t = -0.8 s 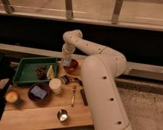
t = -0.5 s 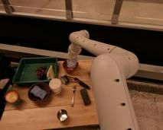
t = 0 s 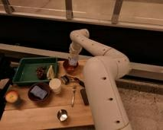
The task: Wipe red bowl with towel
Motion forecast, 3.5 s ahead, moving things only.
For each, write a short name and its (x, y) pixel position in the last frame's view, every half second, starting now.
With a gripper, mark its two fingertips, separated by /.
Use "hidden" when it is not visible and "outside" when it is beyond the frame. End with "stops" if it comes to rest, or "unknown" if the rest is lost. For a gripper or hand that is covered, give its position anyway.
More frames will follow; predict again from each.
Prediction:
light blue towel: (73, 61) (71, 62) (76, 65) (72, 63) (66, 63) (67, 62) stops
robot's right gripper: (73, 57)/(74, 57) (71, 58)/(72, 58) (76, 61)/(77, 60) (72, 59)/(73, 59) (66, 58)/(67, 58) (72, 60)/(73, 60) (71, 57)/(72, 57) (69, 58)/(69, 58)

